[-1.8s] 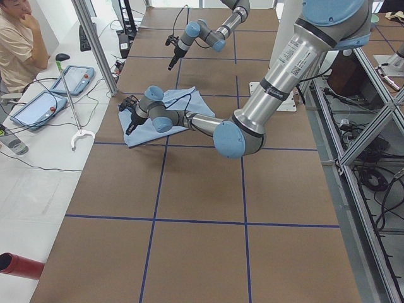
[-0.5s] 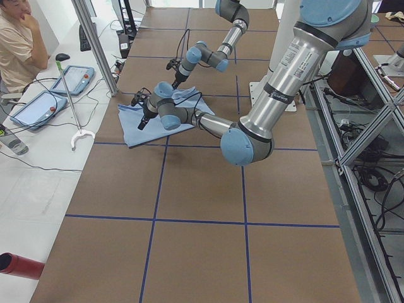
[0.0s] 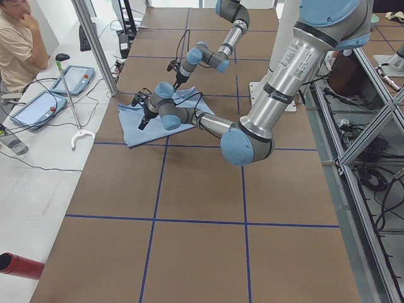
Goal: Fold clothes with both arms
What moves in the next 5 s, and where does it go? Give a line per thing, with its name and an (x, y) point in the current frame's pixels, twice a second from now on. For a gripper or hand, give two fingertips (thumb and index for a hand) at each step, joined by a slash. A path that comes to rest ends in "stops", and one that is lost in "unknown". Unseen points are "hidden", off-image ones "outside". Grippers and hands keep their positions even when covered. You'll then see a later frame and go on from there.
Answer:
light blue garment: (163, 117) (172, 108) (180, 100) (184, 97) (186, 96) stops
robot's right gripper: (174, 91)/(174, 91) (177, 87)/(177, 87) (196, 77)/(196, 77) (205, 76)/(205, 74) (214, 78)/(214, 71) (224, 83)/(222, 75) (223, 81)/(221, 78) (223, 81)/(222, 79) (222, 80)/(222, 80) (222, 73)/(222, 73) (227, 73)/(227, 72)

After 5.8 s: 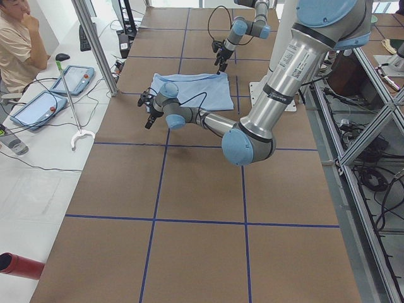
robot's left gripper: (147, 127)/(153, 116) (148, 127)/(154, 116) (149, 127)/(155, 116) (149, 127)/(156, 116) (149, 127)/(156, 116) (150, 127)/(156, 116) (151, 127)/(157, 116) (151, 127)/(158, 116) (151, 129)/(158, 117) (152, 122)/(158, 110) (170, 109)/(175, 96)
robot's right gripper: (219, 74)/(217, 66) (214, 77)/(210, 68) (213, 77)/(210, 68) (210, 74)/(207, 64) (208, 72)/(205, 62) (198, 74)/(197, 64) (193, 77)/(192, 67) (193, 78)/(191, 68) (187, 72)/(186, 61) (185, 71)/(184, 62) (188, 69)/(190, 64)

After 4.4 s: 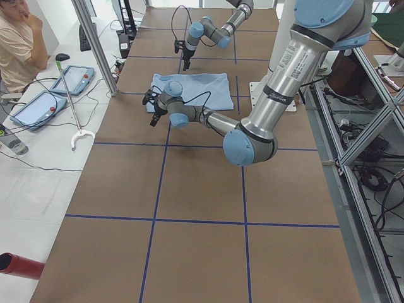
robot's left gripper: (152, 125)/(158, 113) (165, 111)/(169, 98) (198, 106)/(201, 91) (223, 108)/(222, 95) (227, 109)/(225, 101) (229, 110)/(227, 101) (229, 109)/(227, 101) (229, 106)/(228, 102) stops
robot's right gripper: (185, 70)/(184, 61) (186, 70)/(187, 64) (202, 66)/(205, 63) (211, 66)/(215, 66) (212, 67)/(215, 66) (212, 66)/(215, 66) (212, 67)/(215, 66) (212, 67)/(215, 66) (212, 67)/(216, 67) (218, 72)/(224, 71) (223, 77)/(228, 75)

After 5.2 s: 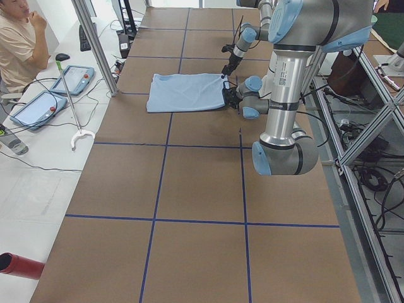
robot's right gripper: (222, 78)/(228, 76) (222, 79)/(228, 76) (222, 82)/(228, 79) (221, 82)/(225, 80) (221, 82)/(224, 80) (221, 79)/(227, 76) (222, 82)/(228, 78) (222, 83)/(228, 79) (222, 83)/(227, 81) (222, 84)/(225, 82) (223, 83)/(223, 83)

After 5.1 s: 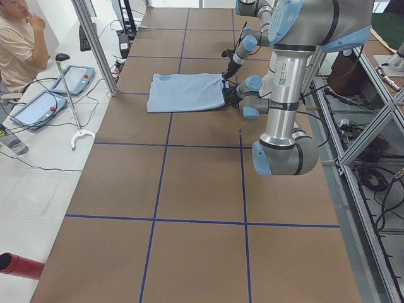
light blue garment: (188, 93) (188, 93) (188, 93) (188, 93) (188, 93) (188, 93) (191, 93) (198, 92) (204, 92) (205, 93) (199, 97)
seated person's hand: (29, 18)/(31, 13) (29, 18)/(31, 13) (29, 18)/(31, 13) (29, 18)/(31, 13) (29, 18)/(31, 13) (29, 18)/(31, 13) (29, 18)/(31, 13) (29, 18)/(31, 13) (29, 18)/(31, 13) (27, 18)/(30, 11) (22, 15)/(26, 4)
robot's left gripper: (228, 102)/(228, 102) (228, 102)/(228, 102) (228, 103)/(228, 102) (228, 103)/(228, 103) (228, 103)/(228, 103) (228, 103)/(228, 103) (228, 102)/(228, 101) (235, 84)/(235, 84) (241, 77)/(241, 76) (230, 77)/(230, 76) (207, 85)/(207, 85)
robot's right gripper: (223, 82)/(223, 82) (220, 80)/(222, 79) (219, 80)/(225, 75) (220, 81)/(226, 76) (220, 82)/(225, 77) (221, 82)/(223, 80) (222, 80)/(222, 80) (224, 69)/(225, 68) (231, 58)/(231, 58) (220, 61)/(220, 61) (199, 71)/(200, 71)

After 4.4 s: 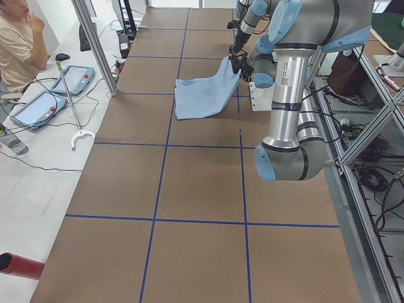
light blue garment: (206, 93) (200, 96) (196, 98) (194, 99) (192, 100) stops
seated person's hand: (28, 19)/(31, 13) (23, 15)/(27, 5) (21, 15)/(24, 5) (20, 16)/(22, 8) (19, 18)/(19, 11) stops
robot's left gripper: (234, 77)/(234, 76) (212, 82)/(212, 82) (190, 95)/(190, 95) (179, 105)/(179, 105) (178, 108)/(178, 108) (179, 109)/(180, 101) stops
robot's right gripper: (223, 61)/(224, 61) (203, 69)/(203, 69) (191, 77)/(191, 77) (184, 81)/(184, 81) (180, 83)/(181, 83) (178, 84)/(182, 80) (187, 91)/(190, 82) (190, 93)/(191, 84) (179, 88)/(180, 78) (161, 78)/(163, 68) (158, 76)/(160, 67)

